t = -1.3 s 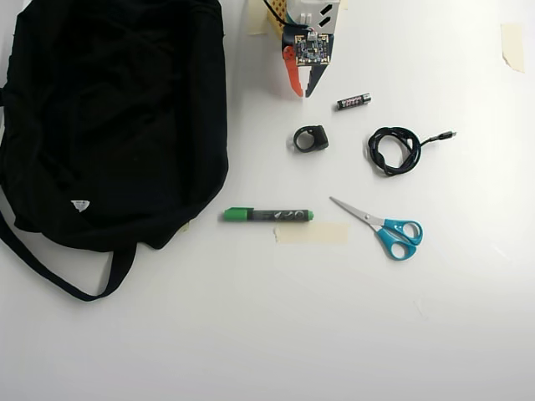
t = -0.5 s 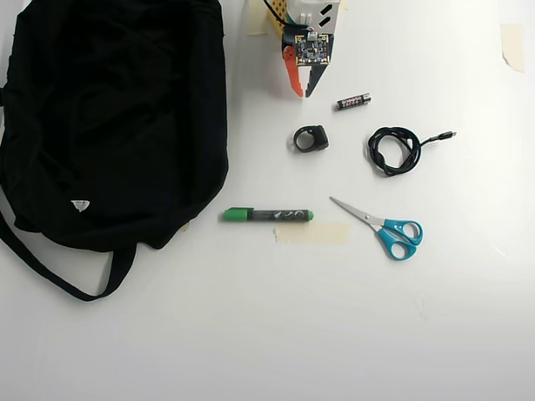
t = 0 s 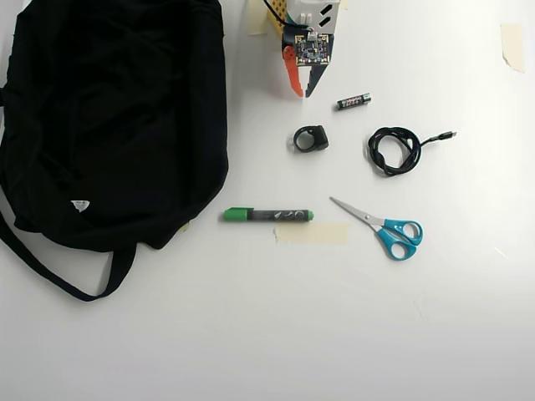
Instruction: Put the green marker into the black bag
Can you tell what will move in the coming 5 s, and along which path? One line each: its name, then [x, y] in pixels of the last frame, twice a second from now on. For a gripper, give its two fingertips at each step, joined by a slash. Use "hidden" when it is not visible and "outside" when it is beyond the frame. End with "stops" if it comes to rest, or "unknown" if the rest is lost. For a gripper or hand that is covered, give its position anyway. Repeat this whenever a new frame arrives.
gripper: [306, 97]/[306, 97] [306, 97]/[306, 97] [306, 97]/[306, 97] [306, 97]/[306, 97] [307, 98]/[307, 98] [307, 106]/[307, 106] [310, 111]/[309, 111] [311, 116]/[311, 116] [312, 126]/[312, 126] [314, 130]/[314, 130] [316, 140]/[316, 140]

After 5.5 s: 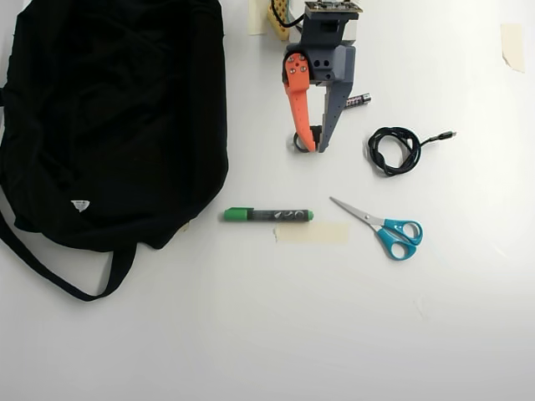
gripper: [318, 152]/[318, 152] [319, 168]/[319, 168] [321, 180]/[320, 180] [314, 198]/[314, 198] [321, 197]/[321, 197] [321, 211]/[321, 211] [322, 231]/[322, 231] [321, 234]/[321, 234] [315, 234]/[315, 234] [313, 227]/[313, 227] [311, 219]/[311, 219]

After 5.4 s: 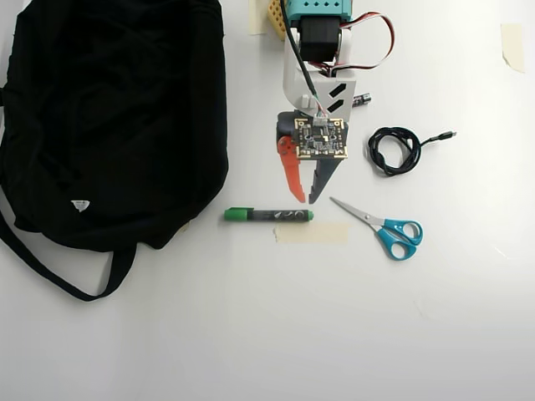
gripper: [310, 211]/[310, 211] [309, 201]/[309, 201] [308, 194]/[308, 194] [308, 189]/[308, 189] [308, 184]/[308, 184] [308, 184]/[308, 184] [308, 184]/[308, 184] [302, 189]/[302, 189] [296, 193]/[295, 193] [294, 195]/[294, 196] [294, 212]/[294, 212]

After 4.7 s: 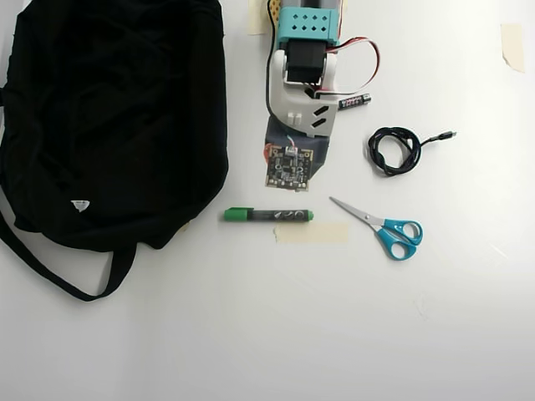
gripper: [295, 202]/[295, 203] [294, 213]/[294, 213] [274, 207]/[274, 207] [269, 206]/[269, 206] [272, 202]/[272, 202] [288, 202]/[288, 203] [288, 211]/[287, 211] [287, 220]/[287, 220] [286, 225]/[285, 226] [286, 226]/[279, 229] [286, 226]/[267, 233]

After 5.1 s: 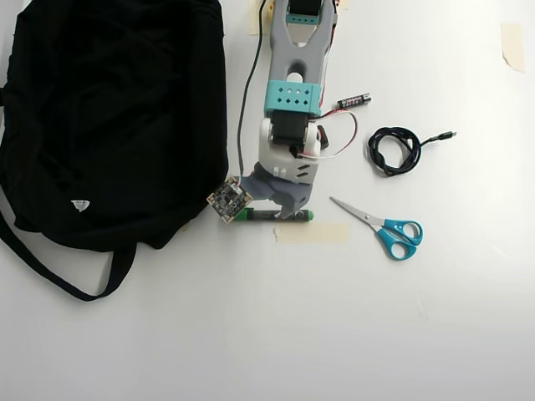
gripper: [286, 226]/[265, 233] [286, 225]/[254, 237] [284, 229]/[235, 244] [273, 235]/[229, 246] [272, 233]/[230, 244] [273, 231]/[232, 242] [274, 230]/[233, 241] [276, 228]/[236, 240] [279, 229]/[240, 241] [278, 231]/[248, 240] [278, 232]/[255, 239]

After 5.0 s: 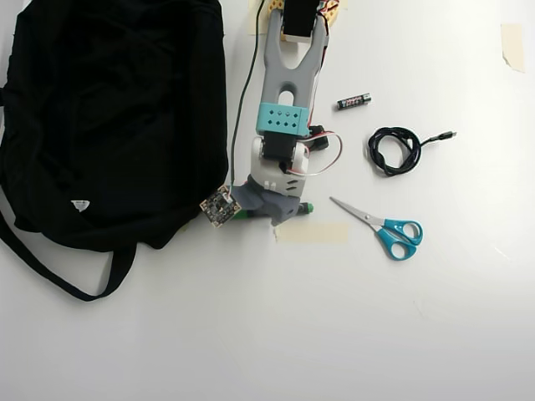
gripper: [278, 232]/[255, 239] [280, 230]/[257, 237] [283, 239]/[260, 247] [284, 231]/[262, 239] [284, 230]/[262, 238] [285, 228]/[263, 235] [285, 226]/[263, 233] [285, 224]/[263, 232] [285, 222]/[264, 230] [285, 221]/[269, 226] [284, 221]/[275, 224]

